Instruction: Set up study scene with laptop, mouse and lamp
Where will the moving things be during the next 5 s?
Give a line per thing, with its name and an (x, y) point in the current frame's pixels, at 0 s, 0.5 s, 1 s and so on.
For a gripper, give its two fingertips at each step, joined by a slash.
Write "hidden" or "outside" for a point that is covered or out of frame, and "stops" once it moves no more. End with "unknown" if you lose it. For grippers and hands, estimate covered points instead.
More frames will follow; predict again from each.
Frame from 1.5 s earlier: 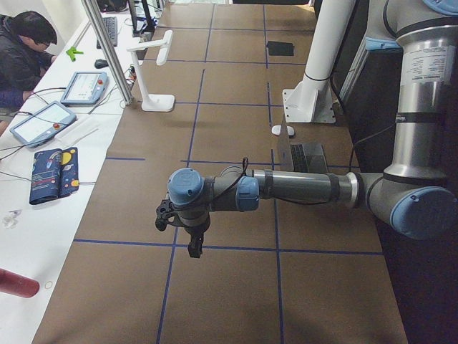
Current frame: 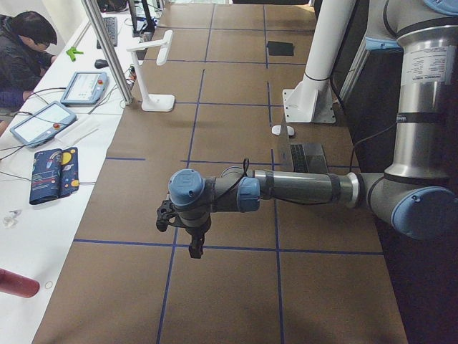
robot's left gripper: (200, 253)/(206, 226) (202, 246)/(207, 220) (217, 219)/(218, 194) (239, 189)/(233, 166) (261, 156)/(247, 139) (274, 137)/(255, 125) (281, 131)/(260, 124) (292, 131)/(271, 127) (295, 135)/(274, 133) (301, 140)/(279, 139) (303, 142)/(281, 142)

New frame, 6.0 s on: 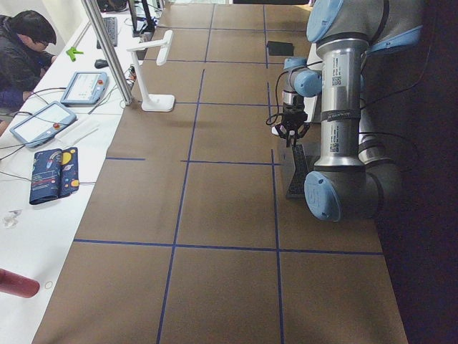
grey laptop: (302, 165) (286, 163) (271, 161) (255, 157) (238, 148) (227, 135) (221, 119) (217, 108) (215, 105) (212, 105) (211, 105)
robot's left gripper: (294, 147)/(287, 147) (282, 146)/(281, 146) (263, 141)/(262, 141) (240, 130)/(239, 130) (222, 123)/(220, 123) (208, 105)/(207, 105) (203, 87)/(202, 87) (202, 80)/(201, 80) (199, 80)/(198, 80) stops

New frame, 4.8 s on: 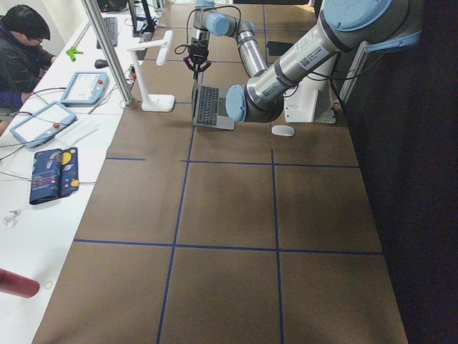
robot's left gripper: (196, 80)/(195, 80) (195, 80)/(193, 79) (202, 79)/(187, 75) (206, 77)/(188, 73) (219, 81)/(201, 76) (239, 88)/(222, 82) (257, 97)/(244, 88) (266, 106)/(259, 94) (271, 110)/(265, 97) (274, 112)/(270, 99) (274, 112)/(271, 99)
robot's right gripper: outside outside outside outside (230, 2)/outside (229, 12)/(232, 7) (232, 29)/(236, 23) (239, 40)/(243, 33) (252, 41)/(255, 35) (260, 44)/(264, 37) (269, 48)/(272, 40)

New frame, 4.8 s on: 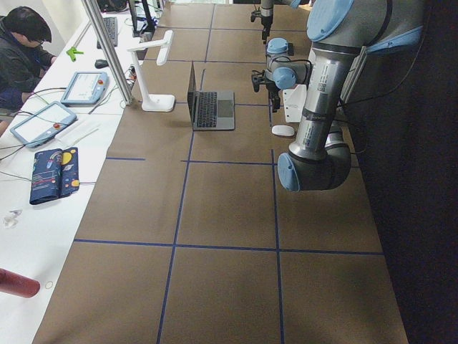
black mouse pad: (281, 49) (281, 49) (281, 49) (281, 49) (281, 49) (281, 49) (280, 49) (278, 50) (275, 52) (270, 54) (260, 59)
robot's right gripper: (266, 45)/(269, 37) (273, 52)/(276, 44) (275, 47)/(278, 40) (277, 47)/(279, 39) (279, 48)/(282, 39) (280, 47)/(282, 40) (280, 46)/(281, 43) (281, 44)/(281, 44) (278, 46)/(278, 45) (271, 51)/(271, 51) (262, 53)/(262, 53)

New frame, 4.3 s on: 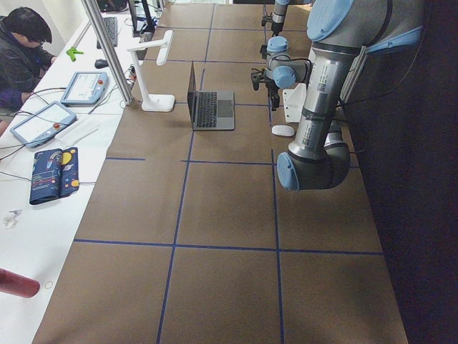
black mouse pad: (274, 52) (264, 57) (254, 62) (243, 66) (229, 71) (218, 75) (218, 76) (218, 78) stops
robot's left gripper: (274, 111)/(270, 98) (272, 111)/(269, 98) (272, 111)/(268, 98) (270, 111)/(267, 98) (269, 111)/(265, 98) (268, 111)/(264, 98) (268, 111)/(264, 98) (268, 111)/(264, 98) (268, 114)/(264, 101) (271, 122)/(269, 109) (280, 129)/(279, 116)
robot's right gripper: (274, 49)/(274, 49) (266, 53)/(266, 53) (257, 54)/(257, 54) (243, 61)/(243, 61) (229, 66)/(229, 66) (217, 70)/(217, 70) (217, 71)/(217, 71) (217, 71)/(218, 68) (213, 63)/(215, 58) (212, 48)/(214, 41) (215, 32)/(216, 24)

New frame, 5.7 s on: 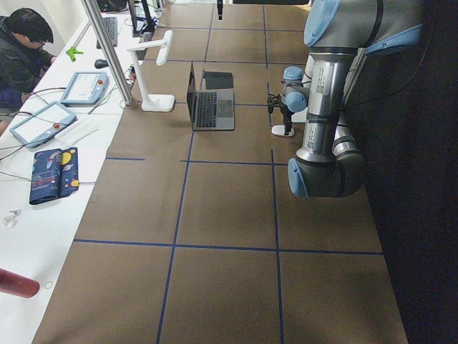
white computer mouse: (283, 130) (283, 130) (283, 130) (276, 126) (269, 122) (257, 105) (243, 87) (233, 76) (226, 73) (221, 73) (217, 76)
robot's left gripper: (287, 135)/(285, 123) (286, 136)/(285, 124) (286, 137)/(285, 126) (284, 134)/(283, 126) (274, 129)/(273, 121) (258, 108)/(258, 101) (245, 91)/(245, 83) (234, 80)/(234, 72) (227, 77)/(227, 70) (223, 79)/(223, 72) (220, 83)/(220, 76)
robot's right gripper: (222, 21)/(222, 13) (222, 20)/(222, 13) (222, 20)/(222, 13) (222, 20)/(222, 13) (223, 19)/(223, 12) (229, 13)/(228, 7) (233, 6)/outside (234, 1)/outside stops

